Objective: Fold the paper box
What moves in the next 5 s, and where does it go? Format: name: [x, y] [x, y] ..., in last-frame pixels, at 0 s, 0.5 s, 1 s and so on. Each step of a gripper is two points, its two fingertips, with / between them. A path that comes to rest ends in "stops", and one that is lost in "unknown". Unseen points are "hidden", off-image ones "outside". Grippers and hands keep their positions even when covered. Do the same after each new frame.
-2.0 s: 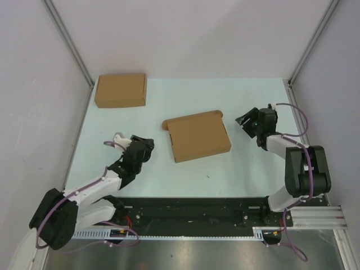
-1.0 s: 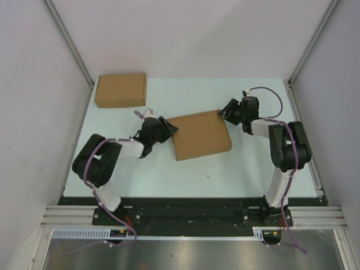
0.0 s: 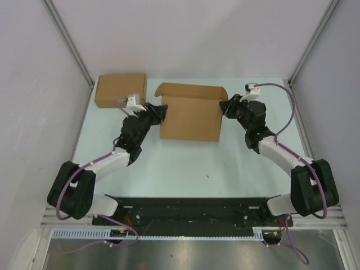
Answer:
brown cardboard box with flaps: [191, 111] [185, 115] [182, 126] [183, 130] [186, 135] [186, 135] [186, 135] [188, 132] [188, 128] [187, 124] [191, 125]
robot's left gripper: [162, 106]/[167, 105] [156, 108]/[162, 108] [154, 131]/[160, 131] [151, 131]/[158, 130] [149, 135]/[157, 133] [151, 132]/[162, 128] [158, 132]/[167, 129] [161, 128]/[164, 127] [162, 120]/[164, 120] [160, 120]/[164, 119] [170, 109]/[173, 109]
robot's right gripper: [220, 102]/[223, 103] [213, 120]/[215, 120] [212, 120]/[214, 120] [211, 122]/[215, 122] [210, 125]/[218, 123] [211, 130]/[221, 132] [207, 125]/[215, 127] [211, 122]/[215, 123] [212, 119]/[215, 120] [213, 117]/[215, 117] [203, 113]/[205, 113]

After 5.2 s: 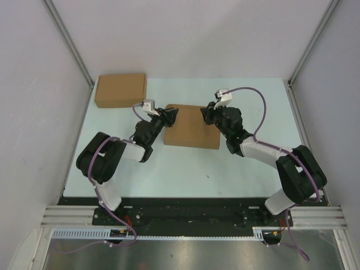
brown cardboard box with flaps: [193, 126] [193, 126] [193, 126] [193, 126] [193, 126] [193, 126] [192, 124] [192, 121] [191, 100] [190, 92] [189, 99]
robot's left gripper: [173, 108]/[177, 108] [150, 102]/[157, 99] [142, 110]/[152, 103] [153, 115]/[166, 109] [160, 119]/[173, 115] [165, 121]/[176, 118] [169, 118]/[172, 118] [167, 116]/[169, 116] [164, 97]/[167, 97] [165, 84]/[168, 85] [163, 98]/[167, 97]
robot's right gripper: [202, 108]/[203, 108] [213, 103]/[228, 104] [222, 100]/[237, 106] [219, 113]/[232, 120] [213, 116]/[225, 122] [211, 116]/[221, 120] [215, 115]/[219, 116] [215, 113]/[219, 113] [216, 101]/[219, 101] [216, 97]/[218, 97] [213, 99]/[215, 99]

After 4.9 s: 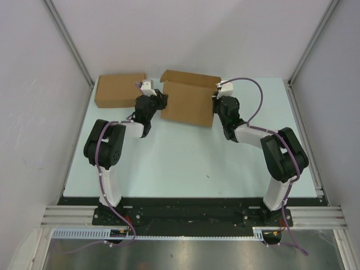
brown cardboard box with flaps: [189, 98] [188, 100] [188, 105] [187, 112] [199, 128] [200, 128] [200, 128] [199, 127] [199, 124] [193, 114] [187, 104]
robot's left gripper: [164, 96]/[168, 95] [163, 100]/[167, 100] [162, 109]/[168, 109] [160, 111]/[167, 111] [169, 117]/[175, 117] [169, 105]/[179, 105] [167, 119]/[179, 117] [172, 126]/[182, 124] [174, 121]/[176, 121] [168, 110]/[170, 109] [159, 95]/[162, 95]
robot's right gripper: [214, 98]/[216, 98] [213, 102]/[215, 101] [214, 107]/[217, 107] [212, 110]/[216, 109] [208, 117]/[211, 117] [214, 104]/[226, 104] [222, 110]/[232, 113] [217, 114]/[225, 117] [220, 112]/[224, 113] [218, 105]/[221, 106] [214, 100]/[216, 100]

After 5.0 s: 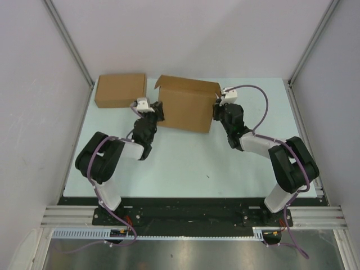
brown cardboard box with flaps: [187, 103] [195, 115] [196, 116] [196, 116] [196, 115] [196, 110] [196, 103] [199, 78] [189, 72] stops
robot's left gripper: [159, 102]/[162, 102] [166, 127]/[171, 127] [154, 92]/[166, 89] [164, 119]/[176, 113] [171, 121]/[178, 117] [173, 114]/[175, 113] [170, 108]/[173, 108] [167, 84]/[173, 84] [174, 73]/[180, 72] [161, 92]/[168, 90] [148, 107]/[154, 102]
robot's right gripper: [213, 105]/[215, 105] [201, 116]/[208, 114] [222, 95]/[236, 99] [212, 106]/[224, 111] [211, 110]/[220, 113] [217, 108]/[221, 108] [217, 103]/[221, 102] [217, 90]/[221, 90] [211, 90]/[215, 89] [207, 96]/[208, 96] [203, 104]/[203, 104]

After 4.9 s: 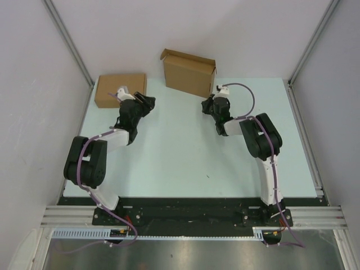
brown cardboard box with flaps: [189, 72] [190, 71] [191, 70] [191, 70] [191, 70] [191, 70] [191, 70] [191, 71] [192, 73] [193, 75] [193, 84]
robot's left gripper: [148, 103]/[154, 98] [151, 114]/[157, 108] [147, 109]/[153, 104] [143, 68]/[155, 61] [149, 56]/[161, 54] [147, 56]/[158, 52] [150, 71]/[154, 67] [158, 68]/[158, 68] [169, 78]/[169, 78] [168, 83]/[168, 83] [168, 94]/[168, 94]
robot's right gripper: [203, 102]/[203, 102] [200, 92]/[200, 92] [212, 91]/[212, 91] [212, 67]/[223, 72] [217, 59]/[228, 62] [217, 66]/[228, 69] [238, 79]/[238, 80] [231, 74]/[231, 74] [218, 76]/[218, 76] [217, 83]/[217, 83] [219, 94]/[219, 94]

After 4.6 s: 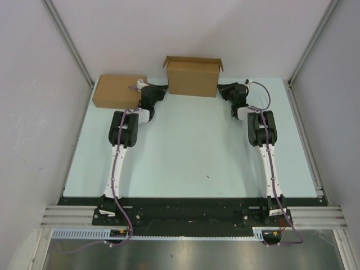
brown cardboard box with flaps: [193, 76] [193, 86] [193, 96] [193, 105] stops
robot's left gripper: [168, 86]/[168, 86] [168, 96]/[168, 96] [165, 110]/[165, 110] [159, 107]/[160, 106] [133, 100]/[141, 90] [121, 92]/[132, 81] [125, 92]/[140, 83] [128, 91]/[142, 84] [135, 89]/[148, 86] [145, 91]/[157, 90] [154, 88]/[164, 91]
robot's right gripper: [218, 86]/[218, 86] [219, 97]/[219, 97] [218, 109]/[218, 109] [230, 105]/[231, 105] [248, 79]/[255, 86] [220, 77]/[235, 78] [219, 84]/[231, 83] [221, 92]/[229, 91] [222, 95]/[226, 95] stops

